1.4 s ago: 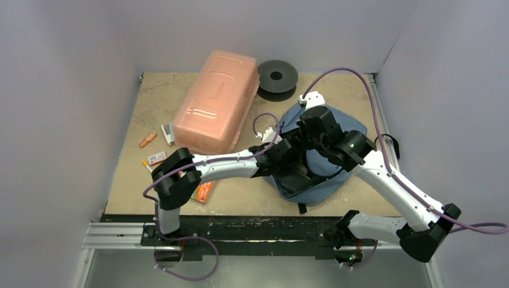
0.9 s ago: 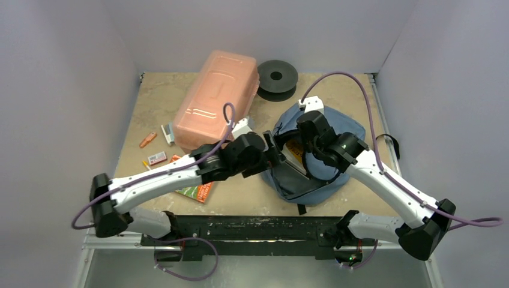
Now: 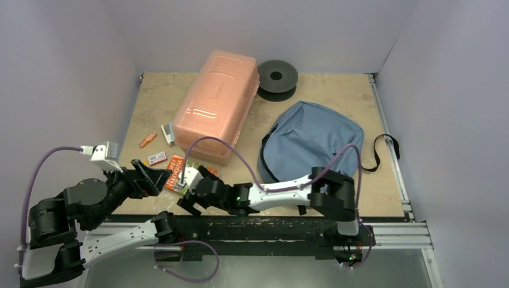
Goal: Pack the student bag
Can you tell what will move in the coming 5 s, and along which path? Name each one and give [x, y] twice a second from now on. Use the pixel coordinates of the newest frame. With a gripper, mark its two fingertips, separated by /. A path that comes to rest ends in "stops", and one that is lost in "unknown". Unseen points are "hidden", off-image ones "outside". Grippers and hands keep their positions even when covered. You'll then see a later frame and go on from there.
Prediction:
orange book: [191, 180] [201, 183] [211, 187] [219, 189] [220, 187] [222, 186] [215, 183] [201, 186] [197, 188] [217, 178] [229, 205]
robot's left gripper: [150, 170]/[172, 170] [159, 177]/[182, 171] [166, 179]/[188, 165] [200, 201]/[214, 184] [210, 195]/[221, 179] [210, 200]/[220, 183] [218, 194]/[220, 188] [203, 195]/[205, 191] [199, 196]/[200, 190] [179, 180]/[190, 168] [191, 177]/[205, 199]
robot's right gripper: [187, 203]/[200, 180] [183, 188]/[194, 175] [214, 196]/[222, 186] [222, 204]/[233, 194] [229, 210]/[245, 191] [229, 207]/[240, 194] [218, 202]/[227, 192] [218, 224]/[231, 199] [214, 200]/[223, 188] [240, 185]/[242, 180] [260, 208]/[259, 204]

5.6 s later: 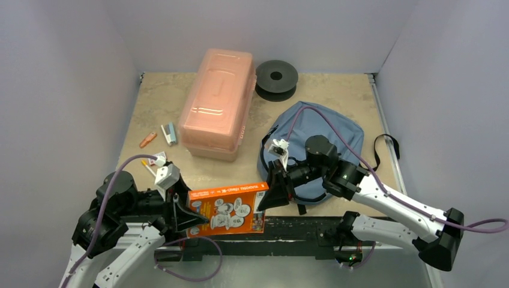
orange book: [227, 209] [185, 180] [175, 173] [189, 174] [231, 174] [275, 173] [289, 162] [299, 164] stops
robot's left gripper: [209, 205]/[210, 218] [171, 179]/[176, 180] [165, 182]/[170, 182] [177, 182]/[182, 183] [223, 180]/[226, 178] [266, 178]/[269, 175] [291, 163]/[293, 160] [307, 153]/[309, 150] [313, 147]/[315, 144] [299, 165]/[313, 148] [286, 176]/[304, 159]
robot's right gripper: [258, 207]/[257, 203] [262, 164]/[283, 152] [272, 174]/[287, 162] [282, 165]/[296, 156] [293, 158]/[293, 158] [296, 145]/[297, 145] [296, 145]/[297, 144] [301, 143]/[301, 142] stops

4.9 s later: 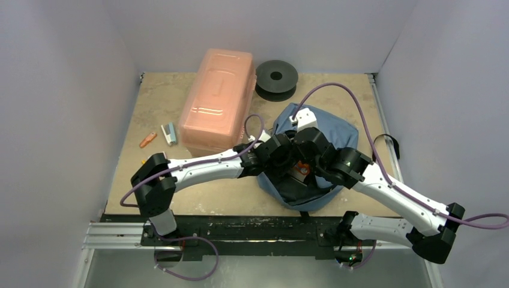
blue backpack: [308, 157] [302, 160] [301, 160] [300, 161] stops
robot's left gripper: [289, 174]/[306, 157] [270, 175]/[291, 169] [236, 179]/[252, 180] [243, 177]/[255, 178] [242, 180]/[255, 181] [239, 180]/[252, 181] [234, 181]/[249, 179] [241, 182]/[248, 180] [226, 157]/[242, 155] [252, 137]/[270, 135] [269, 142]/[272, 142]
robot's right gripper: [304, 144]/[305, 144] [299, 150]/[299, 150] [266, 184]/[279, 176] [250, 140]/[265, 137] [253, 131]/[266, 131] [261, 133]/[265, 133] [252, 134]/[252, 133] [243, 161]/[243, 160] [250, 166]/[251, 166] [257, 163]/[257, 163] [257, 164]/[257, 164]

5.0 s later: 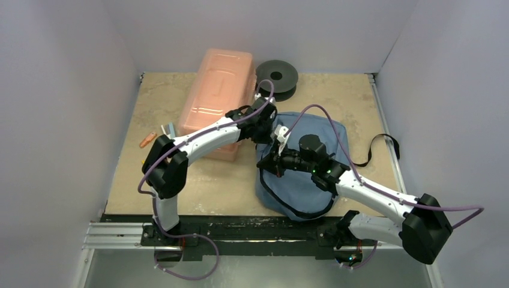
blue backpack: [301, 164] [302, 163] [304, 162] [305, 161] [301, 156] [298, 151] [300, 152] [302, 154] [299, 154] stops
robot's left gripper: [269, 142]/[271, 142] [275, 127]/[276, 127] [257, 123]/[273, 125] [250, 173]/[262, 170] [264, 167]/[265, 167] [250, 138]/[251, 138] [250, 132]/[257, 131] [255, 174]/[267, 168] [261, 173]/[262, 173] [252, 173]/[253, 172] [253, 173]/[253, 173]
robot's right gripper: [256, 165]/[256, 165] [256, 192]/[256, 191] [260, 186]/[260, 186] [259, 186]/[259, 186] [259, 188]/[260, 188] [266, 184]/[267, 184] [277, 182]/[277, 182] [275, 182]/[275, 182] [286, 189]/[286, 189] [334, 177]/[334, 177] [287, 184]/[302, 187]

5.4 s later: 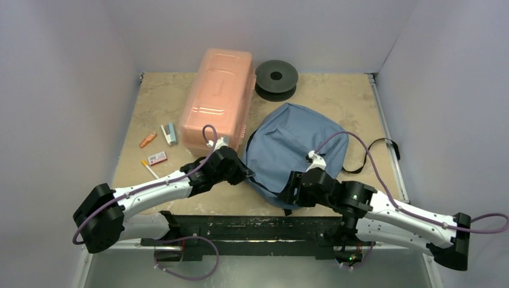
blue backpack: [296, 155] [296, 155] [296, 155] [295, 155] [294, 155] [294, 152] [295, 148] [292, 145] [290, 144] stops
robot's left gripper: [253, 173]/[254, 173] [254, 173]/[254, 173] [252, 173]/[252, 172] [251, 170]/[251, 170] [250, 170]/[251, 170] [251, 169]/[251, 169] [256, 154]/[257, 153] [252, 136]/[253, 136] [250, 135]/[250, 134] stops
robot's right gripper: [278, 197]/[292, 198] [282, 197]/[286, 196] [287, 197]/[287, 197] [285, 195]/[286, 195] [283, 196]/[285, 195] [284, 197]/[285, 197] [287, 191]/[288, 191] [288, 176]/[289, 176] [282, 176]/[282, 176] [281, 182]/[283, 181] [278, 179]/[285, 176]

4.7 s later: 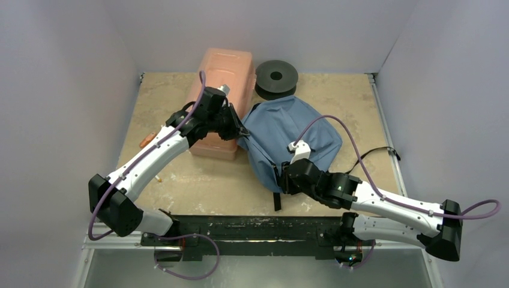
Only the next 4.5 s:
blue backpack: [289, 142] [289, 142] [289, 142] [284, 133] [277, 126] stops
robot's left gripper: [248, 132]/[249, 132] [248, 131]/[249, 131] [248, 131]/[249, 130] [255, 106]/[256, 106] [248, 91]/[248, 90] [247, 98]/[248, 97] stops
robot's right gripper: [278, 181]/[284, 179] [277, 178]/[284, 175] [282, 171]/[282, 171] [292, 160]/[292, 160] [301, 175]/[303, 175] [281, 141]/[290, 138] [273, 143]/[278, 138] [273, 141]/[277, 138] [280, 144]/[280, 143] [286, 149]/[287, 149]

